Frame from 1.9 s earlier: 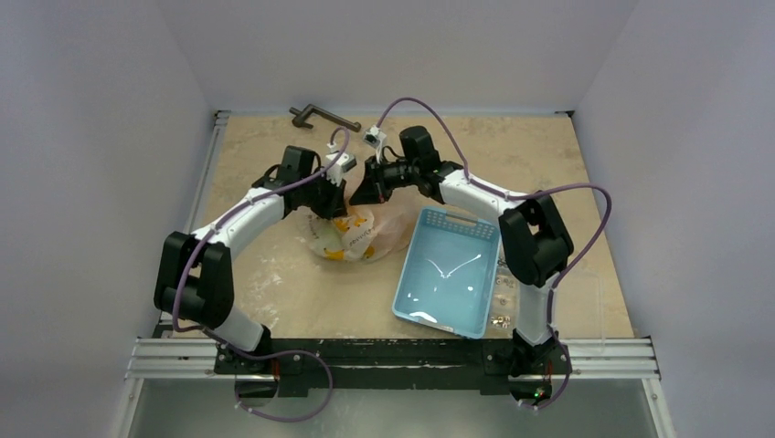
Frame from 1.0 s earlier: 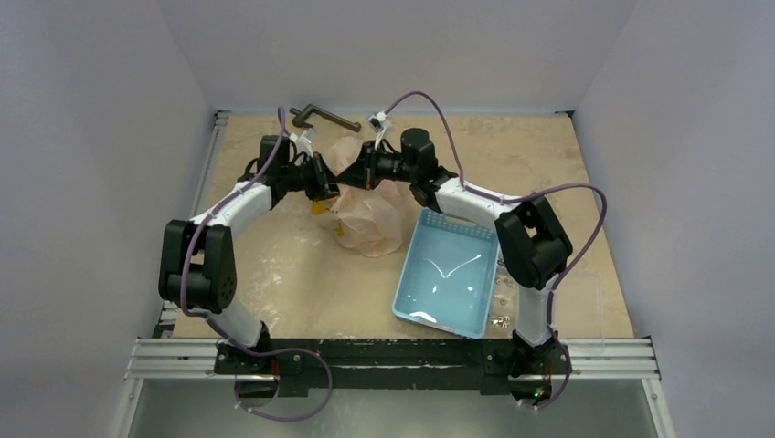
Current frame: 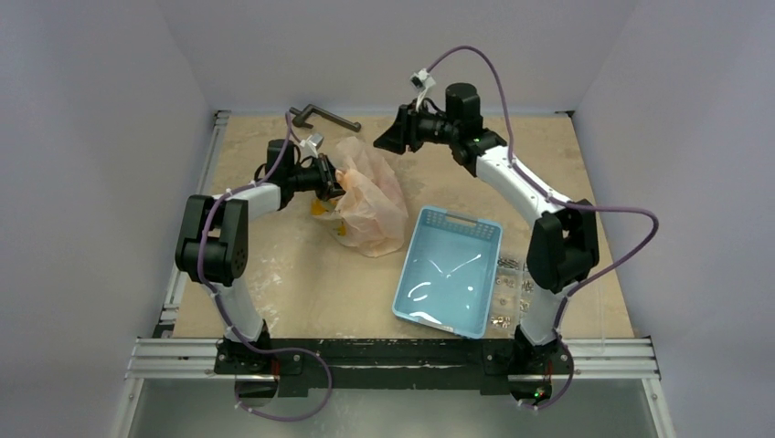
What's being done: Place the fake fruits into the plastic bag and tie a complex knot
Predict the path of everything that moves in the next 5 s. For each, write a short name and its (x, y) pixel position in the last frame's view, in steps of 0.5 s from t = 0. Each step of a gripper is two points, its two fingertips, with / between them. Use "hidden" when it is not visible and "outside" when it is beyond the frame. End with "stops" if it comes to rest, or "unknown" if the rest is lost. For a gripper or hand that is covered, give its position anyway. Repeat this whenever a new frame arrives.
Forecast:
robot's left gripper: (360, 189)/(360, 189) (367, 185)/(367, 185) (369, 188)/(369, 188) (368, 198)/(368, 198) (367, 202)/(367, 202) (367, 203)/(367, 203) (368, 201)/(368, 201) (369, 198)/(369, 198) (369, 198)/(369, 198) (370, 198)/(370, 198) (352, 198)/(357, 192)
robot's right gripper: (374, 143)/(380, 139) (343, 196)/(355, 187) (339, 193)/(346, 186) (370, 178)/(376, 172) (363, 180)/(363, 180) (348, 183)/(348, 183) (346, 179)/(350, 175) (385, 167)/(387, 166) (364, 200)/(367, 197) (362, 192)/(363, 191) (363, 193)/(363, 193)

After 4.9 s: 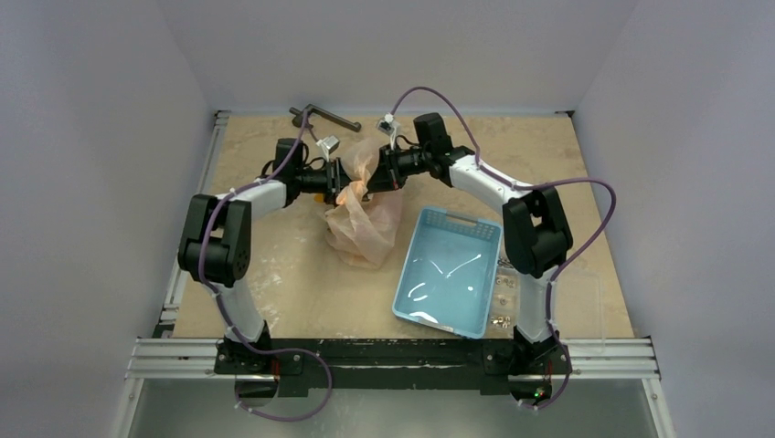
robot's left gripper: (366, 200)/(368, 197) (313, 186)/(321, 180) (331, 197)/(336, 194) (336, 200)/(336, 200) (329, 199)/(331, 197) (340, 204)/(341, 203) (322, 197)/(322, 197) (300, 197)/(300, 197) (307, 197)/(307, 197) (309, 196)/(309, 196) (295, 198)/(295, 198)
robot's right gripper: (363, 192)/(363, 192) (362, 193)/(362, 193) (359, 192)/(359, 192) (359, 194)/(359, 194) (361, 193)/(361, 193) (361, 192)/(361, 192) (379, 192)/(379, 192) (403, 182)/(403, 182) (372, 202)/(379, 186) (362, 204)/(371, 188) (372, 190)/(372, 190)

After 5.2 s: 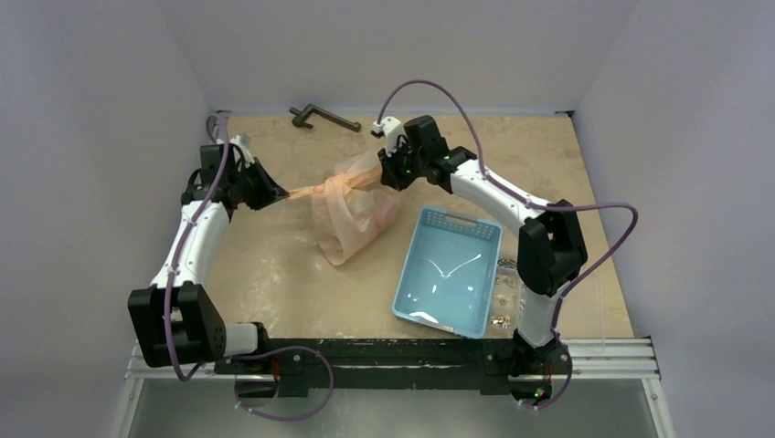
translucent peach plastic bag with fruits: (354, 209) (391, 203) (386, 205) (385, 205) (384, 205) (382, 206) (376, 207) (362, 202) (351, 212) (338, 215) (346, 215)
robot's left gripper: (284, 195)/(284, 195) (254, 202)/(255, 202) (321, 187)/(331, 183) (336, 198)/(341, 196) (342, 193)/(348, 191) (339, 211)/(350, 210) (328, 206)/(328, 206) (290, 198)/(290, 198) (283, 198)/(283, 198) (254, 217)/(254, 217) (284, 209)/(284, 209)
robot's right gripper: (385, 179)/(385, 179) (440, 181)/(440, 181) (420, 187)/(420, 187) (419, 186)/(419, 186) (417, 185)/(417, 185) (416, 185)/(416, 185) (414, 185)/(414, 185) (415, 173)/(415, 173) (413, 176)/(413, 176) (450, 187)/(450, 187) (404, 176)/(411, 170)

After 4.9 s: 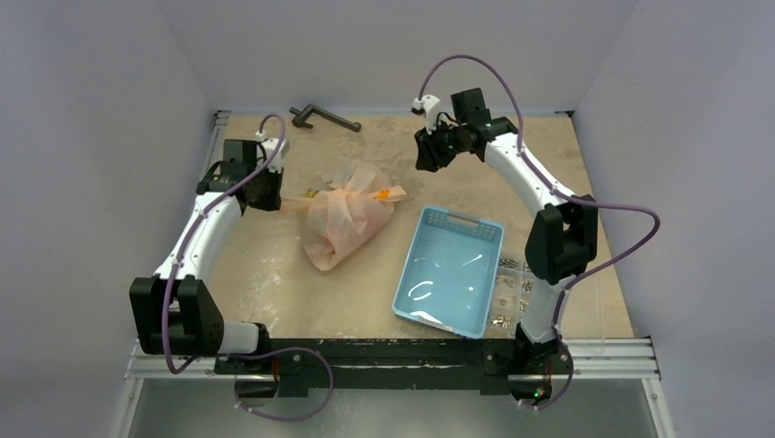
translucent peach plastic bag with fruits: (345, 215) (349, 215) (348, 215) (349, 216) (350, 218) (355, 204) (355, 212) (360, 201) stops
robot's left gripper: (280, 203)/(280, 203) (285, 210)/(285, 210) (286, 211)/(286, 211) (289, 214)/(289, 214) (297, 212)/(305, 214) (328, 195)/(328, 195) (356, 188)/(356, 188) (334, 205)/(334, 205) (314, 199)/(314, 199) (303, 205)/(303, 205) (301, 205)/(301, 205)
robot's right gripper: (417, 166)/(421, 162) (394, 198)/(409, 192) (383, 196)/(387, 195) (383, 204)/(390, 201) (393, 198)/(393, 198) (363, 181)/(363, 181) (350, 170)/(350, 170) (373, 159)/(373, 159) (387, 189)/(387, 189) (403, 161)/(403, 161) (401, 178)/(403, 176)

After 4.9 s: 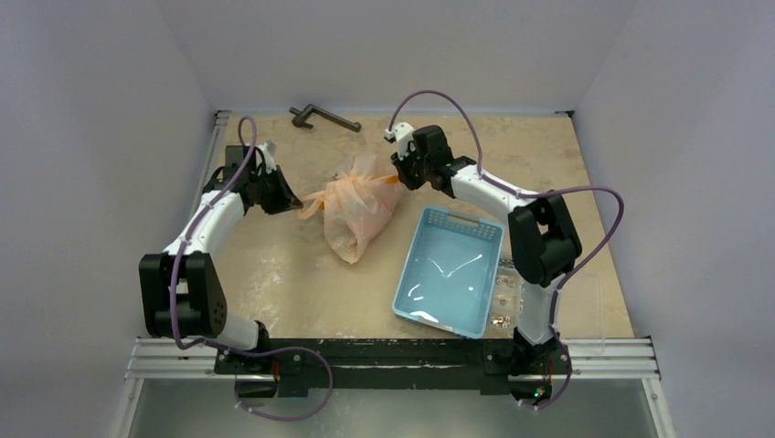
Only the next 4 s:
translucent peach plastic bag with fruits: (358, 206) (357, 205) (357, 203) (364, 199) stops
robot's left gripper: (301, 205)/(301, 205) (301, 205)/(301, 205) (297, 203)/(297, 203) (293, 202)/(293, 202) (325, 159)/(325, 159) (348, 151)/(348, 151) (344, 161)/(344, 161) (297, 155)/(320, 151) (239, 137)/(270, 132)
robot's right gripper: (401, 177)/(402, 176) (393, 182)/(400, 171) (397, 177)/(397, 177) (413, 176)/(413, 176) (395, 145)/(395, 145) (366, 145)/(366, 145) (374, 164)/(374, 164) (395, 144)/(413, 135) (456, 107)/(480, 103)

